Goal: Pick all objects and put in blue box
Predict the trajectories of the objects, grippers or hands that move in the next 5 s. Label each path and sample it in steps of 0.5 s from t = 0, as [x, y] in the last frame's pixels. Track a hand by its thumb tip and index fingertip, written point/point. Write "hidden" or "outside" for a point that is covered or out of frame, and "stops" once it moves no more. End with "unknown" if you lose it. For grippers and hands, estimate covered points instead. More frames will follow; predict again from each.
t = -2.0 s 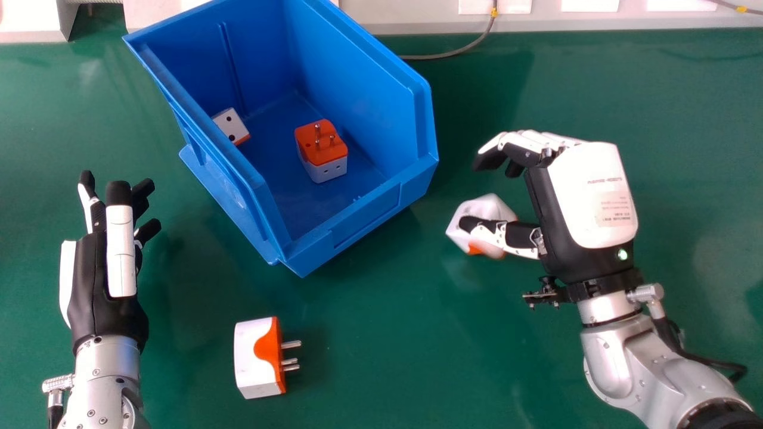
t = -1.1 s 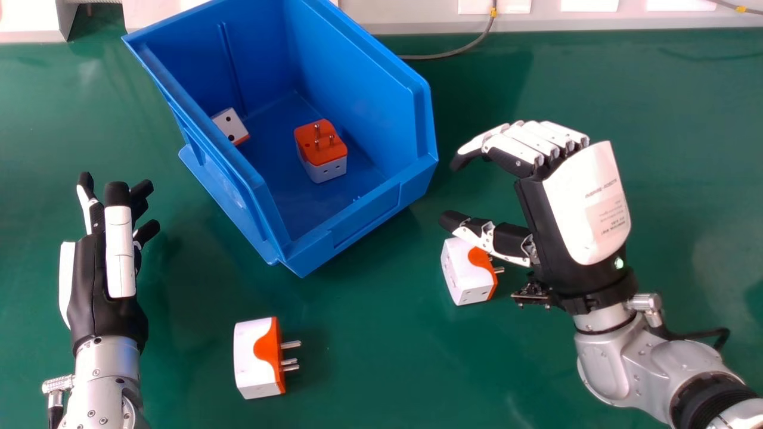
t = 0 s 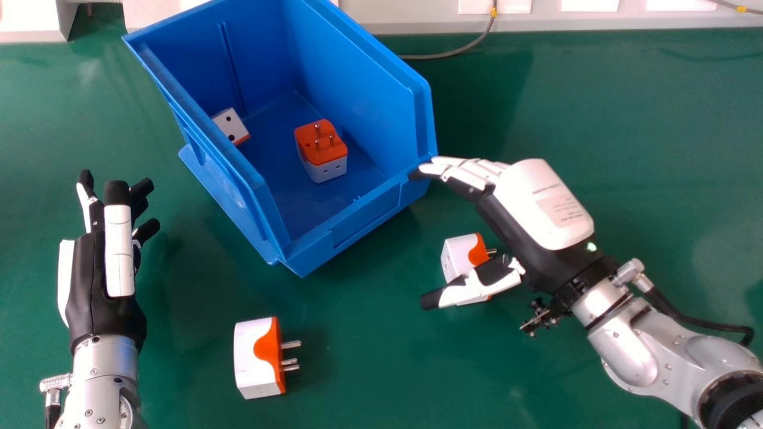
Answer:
white and orange plug adapter: [470, 269] [470, 269] [470, 269] [470, 269] [470, 269] [470, 269] [470, 269] [471, 270] [473, 272] [475, 246] [476, 221]
right robot hand: [423, 303]/[411, 175] [421, 309]/[420, 137] [461, 312]/[454, 175] [475, 315]/[458, 183] [488, 317]/[461, 191] [486, 321]/[451, 221] [479, 322]/[443, 238] [475, 319]/[444, 242] [475, 313]/[451, 243] [470, 288]/[455, 215] [466, 263]/[459, 187]

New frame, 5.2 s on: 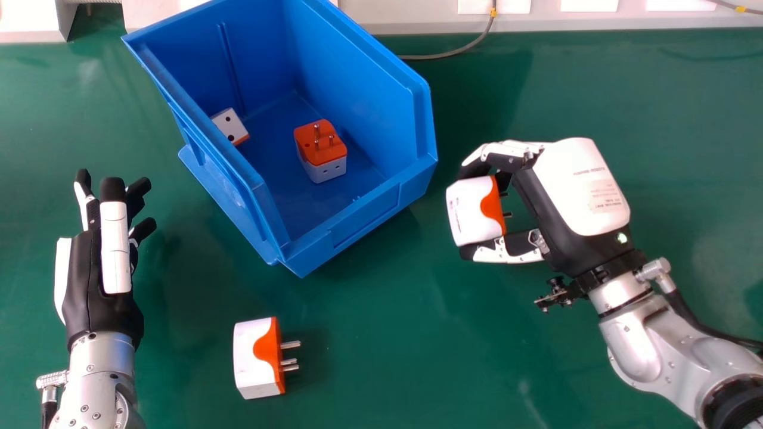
white and orange plug adapter: [477, 211] [478, 192] [473, 188] [455, 188] [404, 156] [353, 124] [323, 100] [319, 90] [321, 129] [316, 168] [282, 166]
left robot hand: [112, 182]/[83, 173] [112, 183]/[83, 173] [116, 181]/[85, 174] [132, 170]/[97, 168] [137, 164]/[101, 163] [141, 158]/[105, 158] [144, 155]/[107, 155] stops
right robot hand: [464, 253]/[460, 176] [461, 233]/[464, 157] [454, 227]/[456, 152] [440, 229]/[436, 153] [401, 199]/[376, 125] [361, 169]/[316, 97] [339, 145]/[283, 77] [341, 132]/[281, 65] [343, 150]/[264, 54] [343, 171]/[242, 40] [339, 176]/[253, 10]

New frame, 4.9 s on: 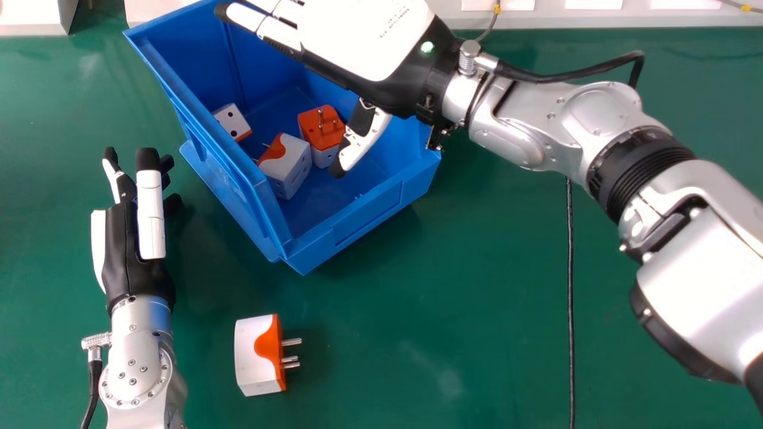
white and orange plug adapter: [261, 355] [258, 357] [258, 357] [258, 357] [258, 357] [258, 357] [258, 357] [257, 358] [256, 359] [254, 363] [252, 375]
right robot hand: [336, 172]/[219, 12] [349, 194]/[387, 0] [373, 341]/[324, 196] [387, 428]/[280, 330] [376, 428]/[264, 332] [350, 428]/[252, 299] [325, 428]/[246, 298] [302, 428]/[249, 302] [297, 428]/[247, 307] [287, 428]/[233, 320] [279, 428]/[213, 342]

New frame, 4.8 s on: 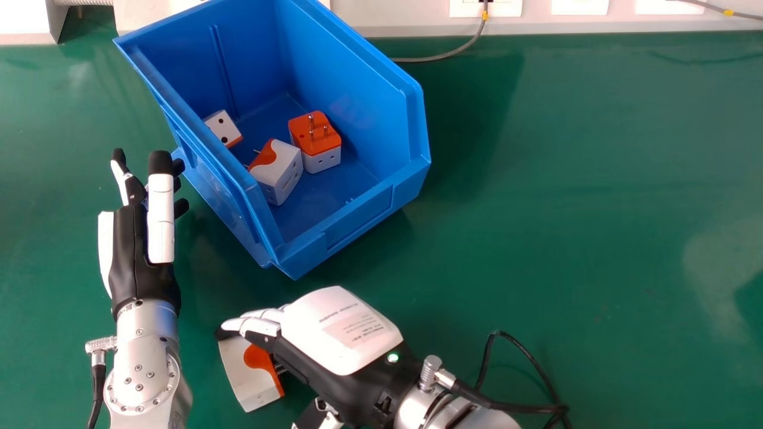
white and orange plug adapter: [252, 371] [252, 381] [251, 387] [249, 391] [247, 395] [246, 396] [245, 395] [232, 390] [233, 393] [234, 400] [226, 403]
right robot hand: [280, 428]/[219, 334] [278, 428]/[204, 353] [271, 428]/[201, 365] [263, 428]/[207, 371] [254, 428]/[213, 377] [248, 428]/[215, 379] [248, 428]/[211, 381] [272, 428]/[195, 364] [274, 428]/[194, 363] [269, 428]/[190, 378] [253, 428]/[179, 381]

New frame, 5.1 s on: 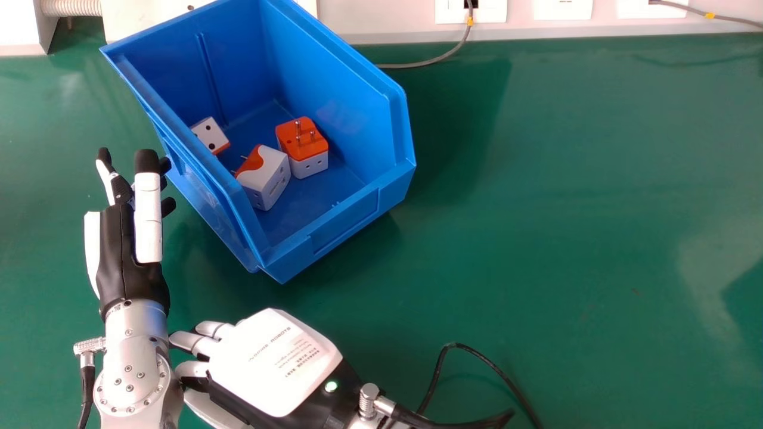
white and orange plug adapter: [262, 176] [254, 179] [255, 179] [263, 176] [272, 172] [278, 170] stops
white and orange plug adapter: [224, 404] [221, 407] [225, 418] [242, 409] [262, 394] [276, 375] [279, 353] [281, 331] [301, 282] [326, 222] [333, 170]
white and orange plug adapter: [303, 148] [295, 150] [295, 149] [303, 147] [313, 144] [318, 142] stops
right robot hand: [250, 428]/[176, 381] [240, 428]/[179, 381] [232, 428]/[189, 408] [238, 428]/[205, 402] [247, 428]/[223, 387] [251, 426]/[234, 367] [249, 413]/[236, 341] [248, 391]/[240, 316] [259, 337]/[260, 261] [277, 271]/[287, 193] [286, 219]/[293, 142]

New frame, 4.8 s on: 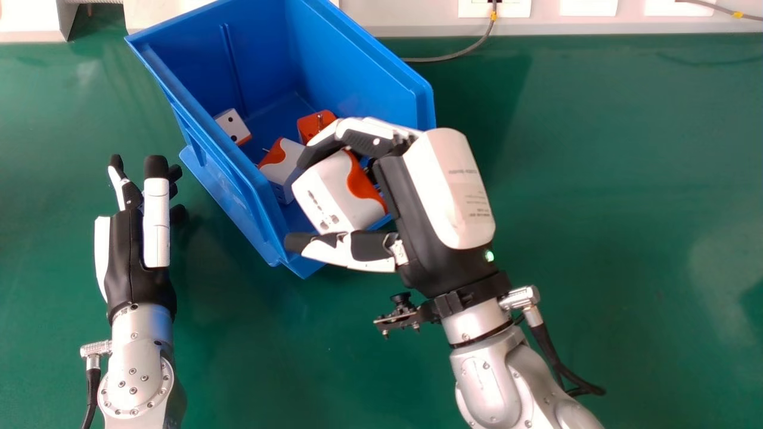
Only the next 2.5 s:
white and orange plug adapter: [284, 169] [282, 168] [280, 167] [273, 165] [266, 164] [262, 163]
white and orange plug adapter: [340, 194] [323, 133] [310, 91] [315, 125] [321, 159] [324, 179]
right robot hand: [288, 242]/[299, 164] [282, 185]/[283, 109] [274, 139]/[269, 60] [261, 139]/[269, 37] [248, 139]/[269, 14] [241, 139]/[268, 0]

